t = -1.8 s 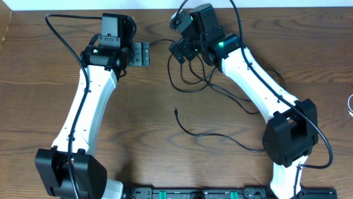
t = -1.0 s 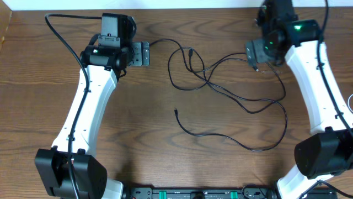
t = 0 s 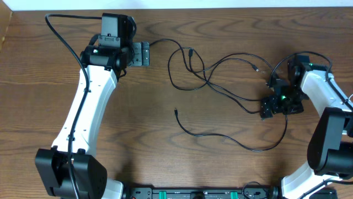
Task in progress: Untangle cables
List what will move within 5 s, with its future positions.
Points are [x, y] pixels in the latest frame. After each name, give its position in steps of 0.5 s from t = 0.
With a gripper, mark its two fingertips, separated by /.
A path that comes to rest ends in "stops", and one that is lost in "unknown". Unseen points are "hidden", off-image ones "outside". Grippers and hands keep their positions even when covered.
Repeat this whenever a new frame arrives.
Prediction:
long black cable: [210, 76] [210, 76] [210, 76] [201, 71] [191, 60] [202, 73] [207, 77] [209, 77] stops
short black cable: [237, 102] [237, 102] [234, 102] [221, 97] [206, 75] [211, 86] [223, 68] [233, 61] [242, 58] [253, 63] [274, 70]
robot's right gripper: [263, 115]/[283, 113] [269, 114]/[290, 108] [279, 108]/[279, 108] [262, 92]/[262, 92] [235, 39]/[235, 39] [244, 70]/[244, 70] [262, 24]/[262, 24] outside outside [265, 37]/[265, 37] [310, 25]/[310, 25]

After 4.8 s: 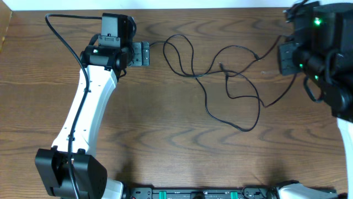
short black cable: [261, 73] [293, 65] [325, 57] [338, 56] [337, 55] [336, 54] [337, 72] [337, 76] stops
robot's right gripper: [290, 39]/[290, 39] [341, 1]/[341, 1] outside outside outside outside outside outside [350, 42]/outside [287, 34]/[310, 31] [223, 55]/[237, 39]

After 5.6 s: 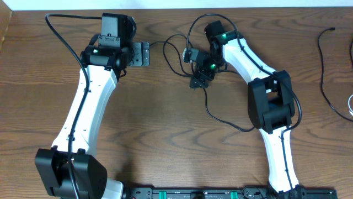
long black cable: [212, 77] [212, 77] [212, 77] [212, 77] [213, 78] [217, 76] [230, 65] [250, 51] [271, 36] [259, 40] [261, 40]
robot's right gripper: [192, 86]/[198, 68] [196, 79]/[199, 72] [197, 79]/[201, 71] [193, 82]/[200, 73] [193, 81]/[198, 76] [191, 73]/[191, 73] [224, 49]/[224, 49] [275, 7]/[275, 7] outside outside [245, 14]/[263, 1]

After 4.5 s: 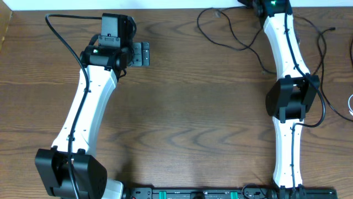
robot's right gripper: outside [245, 14]/[263, 1] [261, 53]/[288, 49] [268, 50]/[296, 50] [283, 42]/[318, 39] [274, 75]/[304, 75] [273, 92]/[301, 95] [271, 93]/[298, 96] [269, 96]/[295, 100] [268, 89]/[293, 93] [271, 70]/[292, 74]

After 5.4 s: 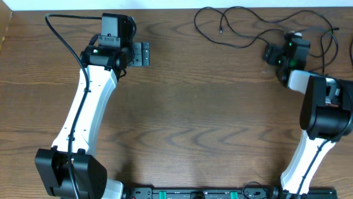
robot's right gripper: [267, 48]/[285, 53] [263, 37]/[281, 42] [255, 40]/[274, 46] [266, 23]/[291, 26] stops

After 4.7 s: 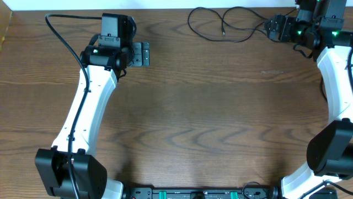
robot's left gripper: [118, 50]/[145, 51] [118, 50]/[145, 51] [111, 43]/[140, 44] [120, 40]/[153, 46] [128, 46]/[162, 54] [133, 73]/[162, 80] [135, 75]/[164, 81] [129, 80]/[157, 86] [124, 91]/[152, 96] [117, 99]/[144, 103] [119, 107]/[145, 111]

